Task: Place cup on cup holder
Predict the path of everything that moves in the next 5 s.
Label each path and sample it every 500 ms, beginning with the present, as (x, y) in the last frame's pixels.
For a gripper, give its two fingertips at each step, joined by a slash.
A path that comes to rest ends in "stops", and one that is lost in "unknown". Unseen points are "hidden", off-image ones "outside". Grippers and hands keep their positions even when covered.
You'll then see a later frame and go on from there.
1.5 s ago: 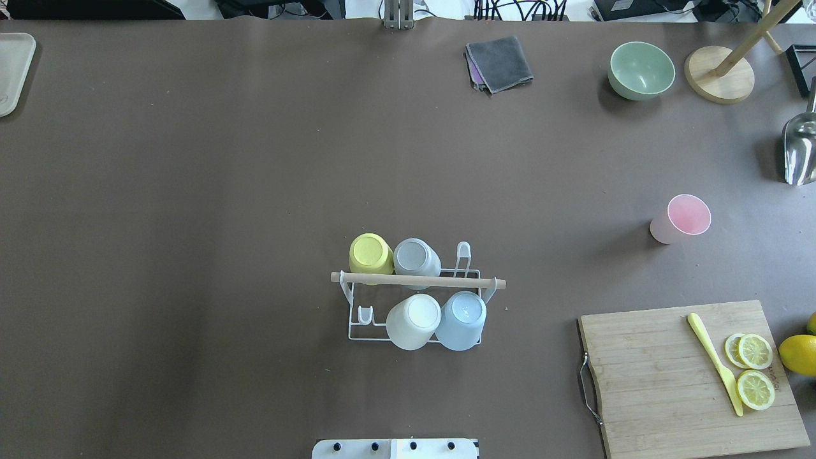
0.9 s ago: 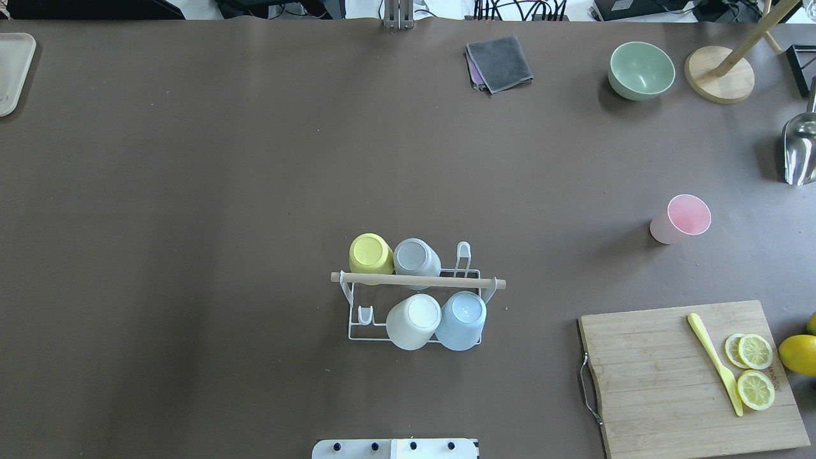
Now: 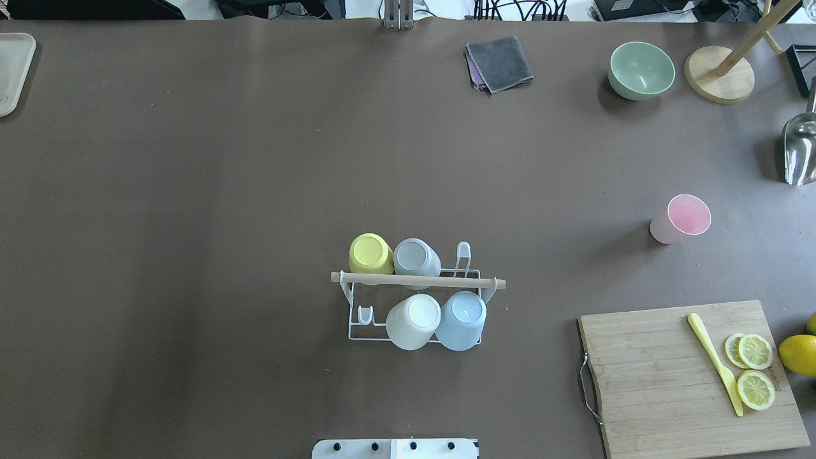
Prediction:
robot's right gripper: outside outside outside outside outside outside (768, 180)/outside (740, 175)/(788, 150) (720, 179)/(757, 146) (703, 177)/(733, 137) (688, 189)/(718, 153)

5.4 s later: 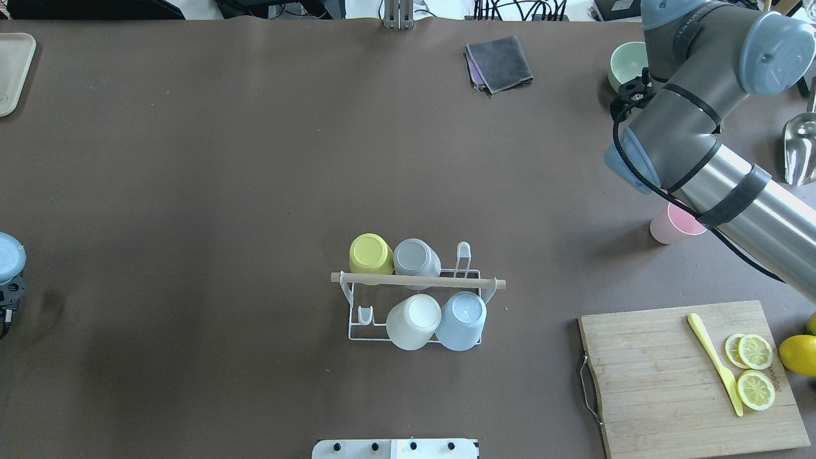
robot's right gripper: (674, 198)/(703, 164) (666, 202)/(692, 167) (669, 207)/(690, 170) (661, 204)/(682, 169) (658, 210)/(677, 176) (658, 220)/(676, 186) (663, 223)/(682, 189) (656, 226)/(676, 193) (658, 235)/(675, 200) stops

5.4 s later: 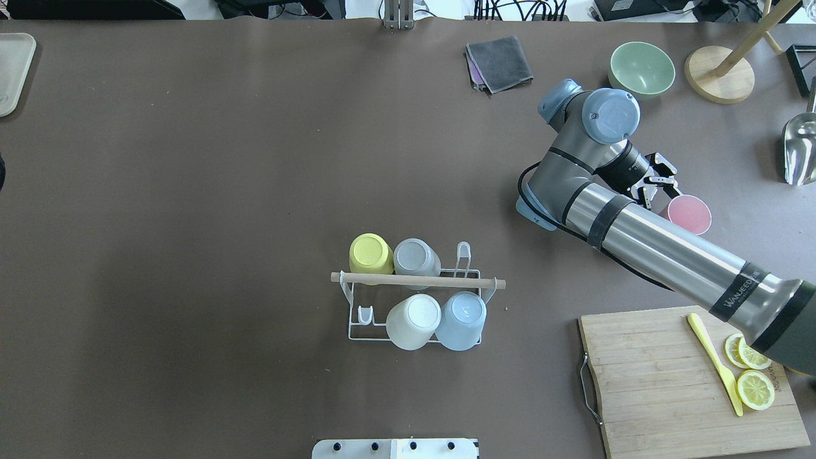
mint green cup: hidden hidden (7, 122) (40, 134) (73, 145) (125, 179) (210, 219) (287, 241) (325, 255) (346, 282) (358, 298)
robot's left gripper: outside outside outside/(20, 149) (52, 124)/(72, 157) (87, 125)/(100, 163) (143, 155)/(148, 201) (229, 204)/(231, 257) (313, 214)/(319, 265) (352, 228)/(357, 278) (371, 259)/(375, 309) (379, 272)/(384, 321)
robot's right gripper: (660, 237)/(678, 203) (663, 237)/(681, 203) (668, 237)/(683, 202) (674, 239)/(688, 203) (676, 239)/(689, 204) (677, 241)/(690, 206) (677, 244)/(690, 209) (680, 248)/(693, 214) (685, 246)/(694, 218) (688, 241)/(696, 213) (688, 238)/(693, 207)

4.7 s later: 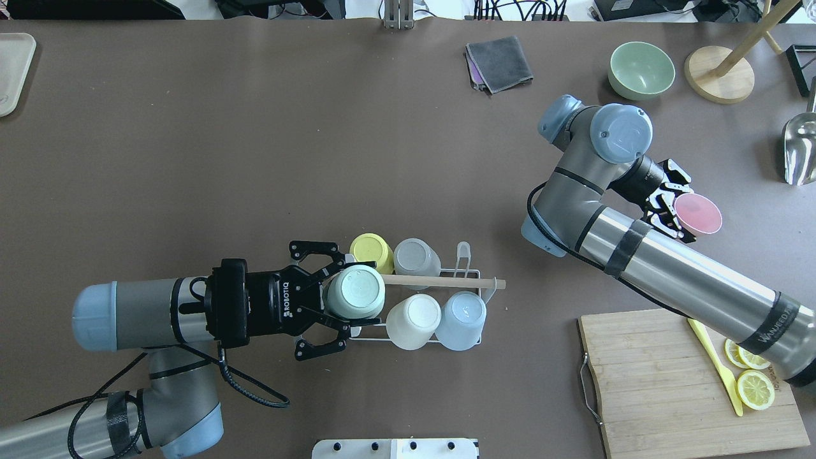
pink cup: (690, 214) (669, 203) (639, 189) (598, 168) (565, 143) (553, 132) (551, 128) (516, 142) (491, 159) (472, 176) (461, 196)
mint green cup: (356, 295) (360, 301) (366, 307) (370, 312) (370, 312) (368, 315) stops
robot's left gripper: (376, 270)/(381, 319) (380, 276)/(385, 323) (384, 288)/(388, 334) (390, 291)/(394, 337) (389, 291)/(393, 337) (389, 291)/(393, 338) (383, 283)/(389, 346) (376, 257)/(384, 322) (309, 172)/(323, 232) (209, 169)/(230, 214) (57, 173)/(91, 209)
robot's right gripper: (690, 241)/(697, 212) (677, 235)/(683, 204) (636, 214)/(642, 185) (601, 191)/(605, 163) (559, 167)/(567, 137) (547, 159)/(555, 130) (543, 155)/(549, 123) (503, 166)/(510, 132) (473, 185)/(480, 149) (451, 202)/(457, 164) (444, 222)/(450, 182)

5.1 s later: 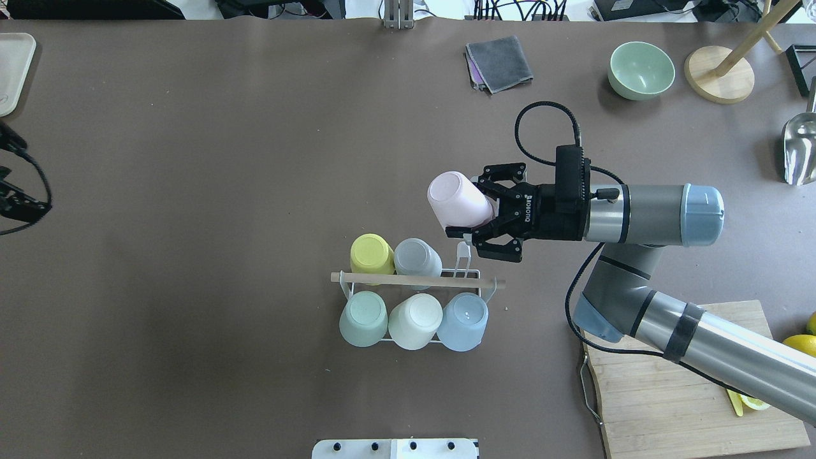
pink cup: (460, 203) (462, 216) (462, 229) (463, 233) (464, 247) (462, 258) stops
robot's left gripper: (12, 178)/(50, 212) outside outside outside outside outside outside outside outside outside outside
robot's right gripper: (444, 227)/(450, 188) (445, 244)/(450, 205) (445, 255)/(450, 215) (448, 258)/(452, 218) (453, 262)/(457, 216) (466, 264)/(471, 211) (550, 265)/(548, 213) (690, 242)/(695, 202) (807, 206)/outside outside outside

